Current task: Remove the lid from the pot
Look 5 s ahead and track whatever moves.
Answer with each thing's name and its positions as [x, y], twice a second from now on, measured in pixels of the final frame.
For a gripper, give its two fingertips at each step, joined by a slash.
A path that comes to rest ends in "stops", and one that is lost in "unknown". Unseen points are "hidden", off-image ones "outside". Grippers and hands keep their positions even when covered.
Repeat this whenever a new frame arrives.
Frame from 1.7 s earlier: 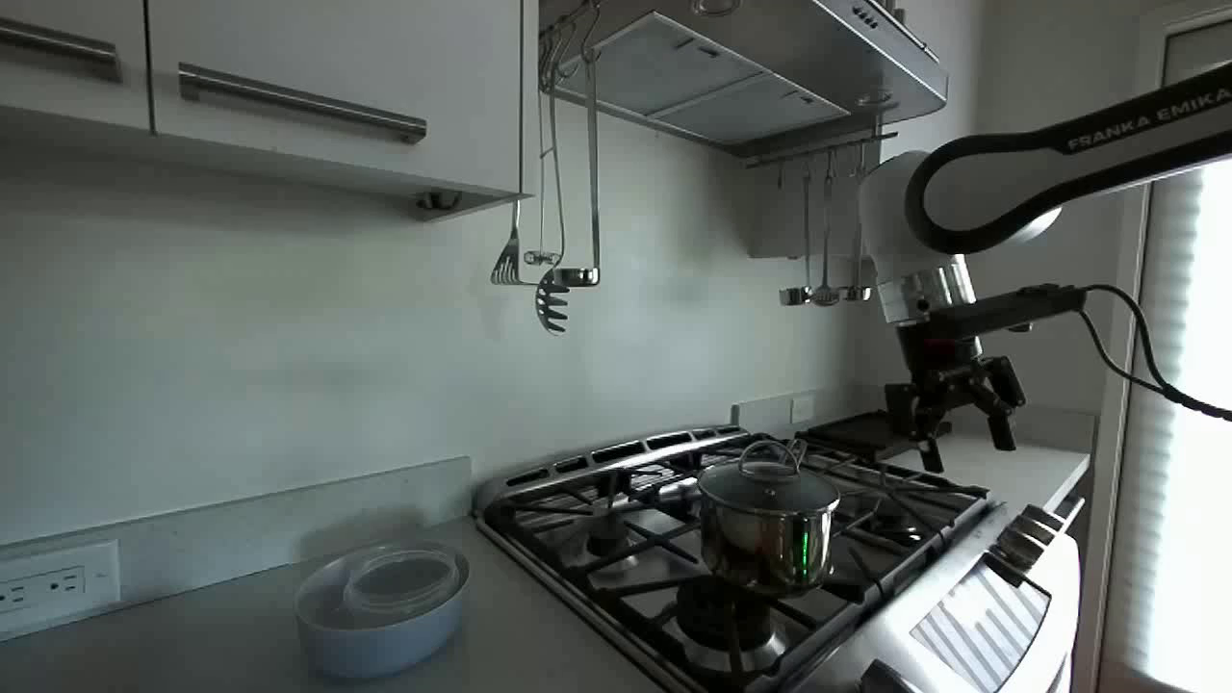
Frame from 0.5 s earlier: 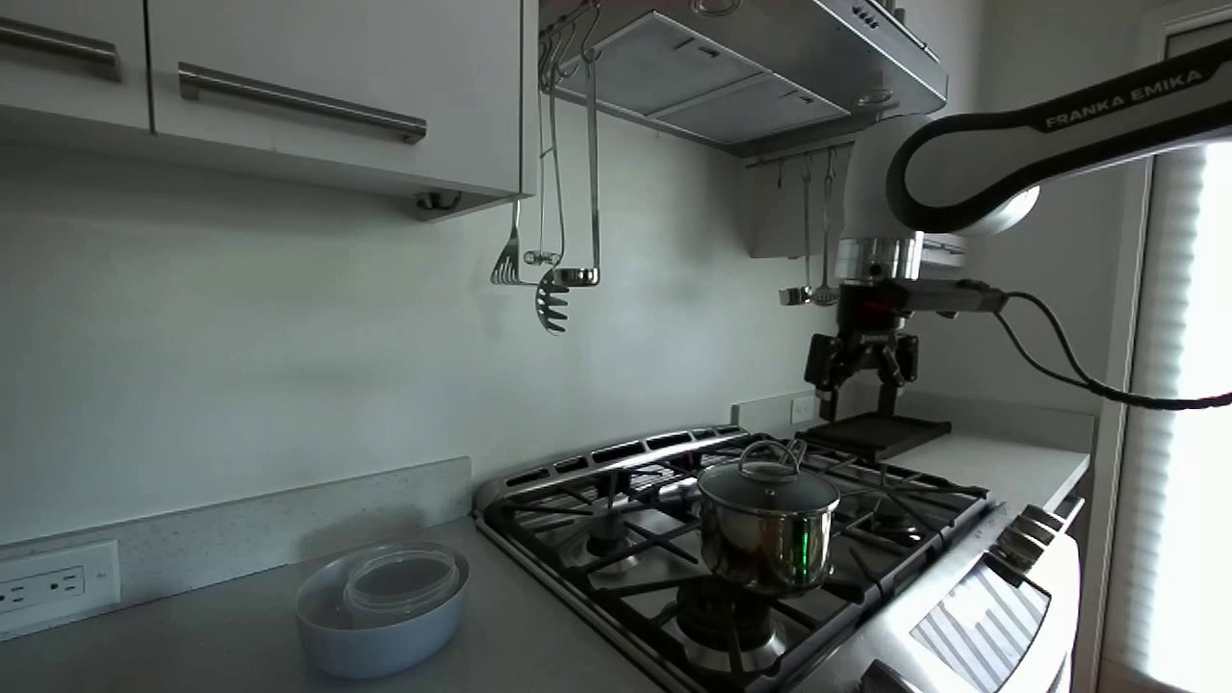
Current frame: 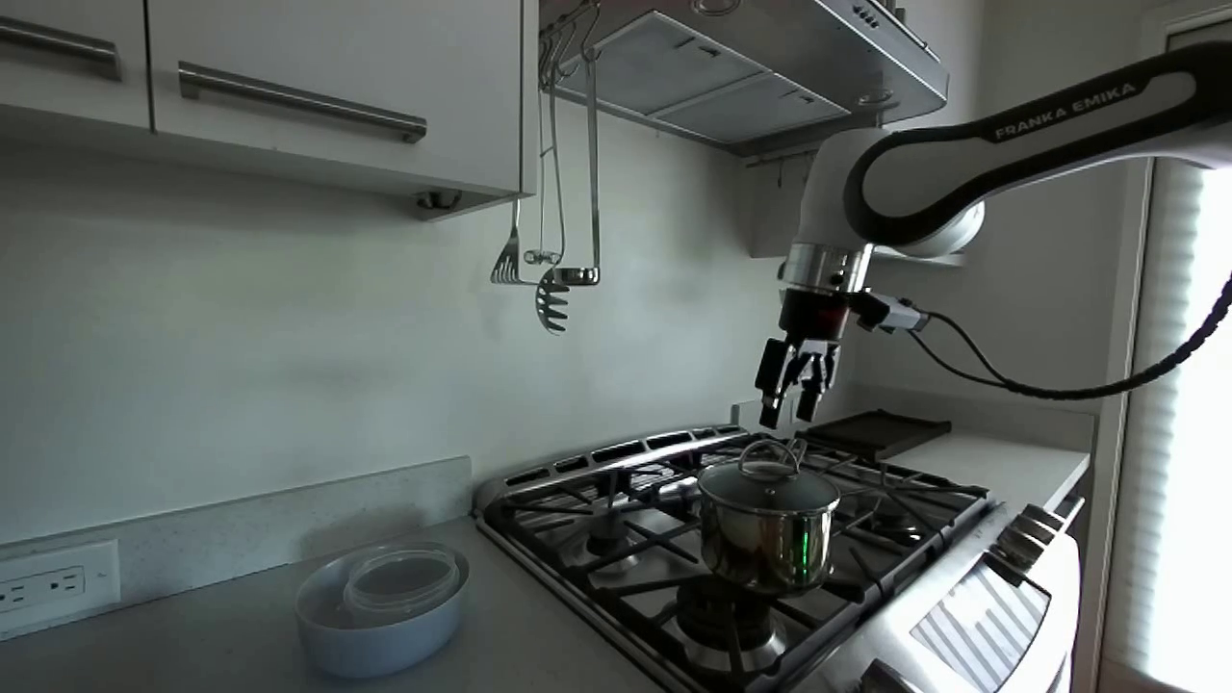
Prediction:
glass pot lid: [768, 481] [768, 481] [768, 481] [768, 481] [768, 481] [768, 480] [764, 469] [760, 458] [741, 435] [681, 450] [617, 489]
gripper: [802, 419]/[770, 426] [778, 428]/[765, 441] [775, 430]/[764, 444] [775, 438]/[768, 456] [769, 456]/[767, 465] [770, 458]/[769, 462] [769, 455]/[769, 458] [762, 435]/[762, 438] [748, 406]/[749, 408] [684, 410]/[687, 413] [619, 451]/[623, 455]

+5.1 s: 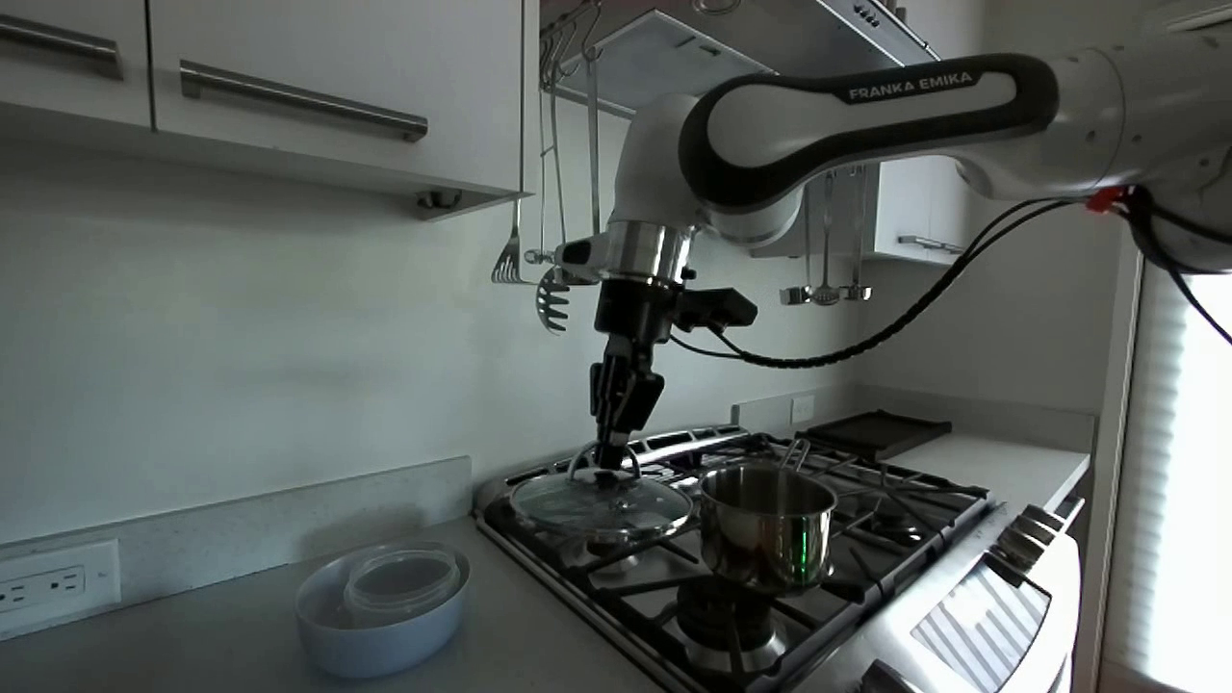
glass pot lid: [601, 500] [584, 508] [575, 547] [567, 588] [570, 630] [575, 671] [581, 686] stops
gripper: [605, 459]/[610, 463] [590, 466]/[595, 469] [588, 470]/[593, 474] [570, 529]/[577, 534] [548, 596]/[553, 605] [571, 644]/[575, 654] [576, 661]/[579, 671] [578, 674]/[581, 685] [578, 677]/[582, 688] [577, 678]/[581, 689] [574, 668]/outside

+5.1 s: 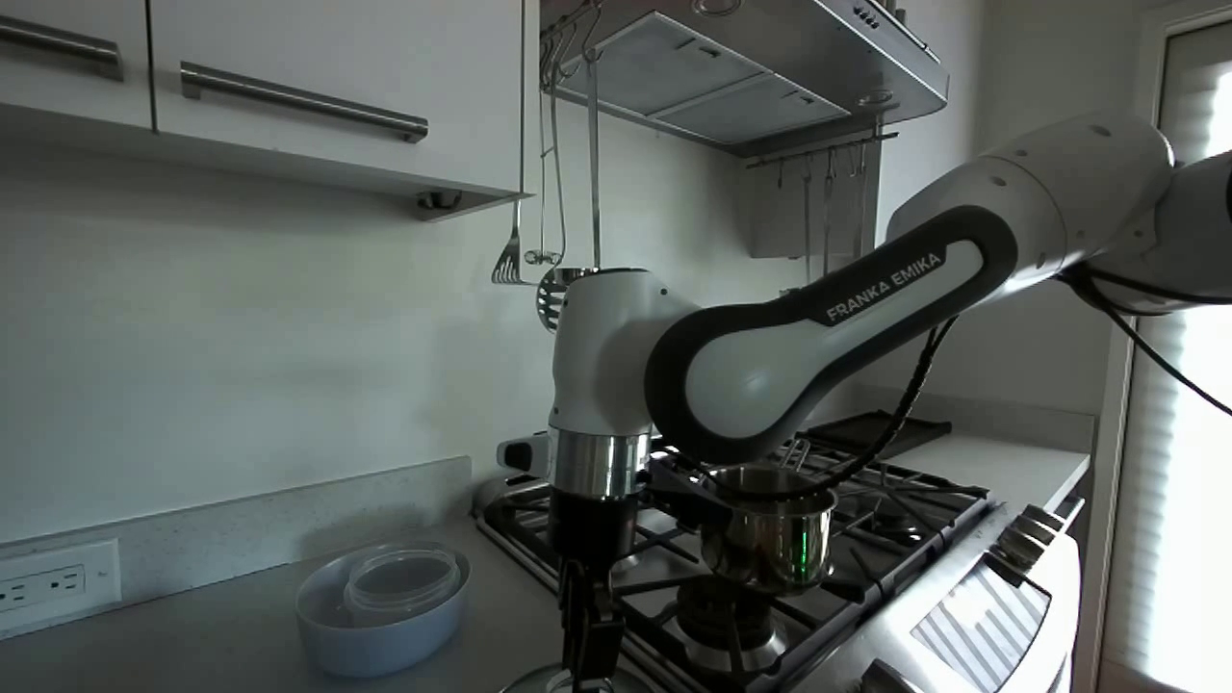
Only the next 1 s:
gripper: [572, 663]/outside [575, 579]/[596, 635] [610, 456]/[641, 489]

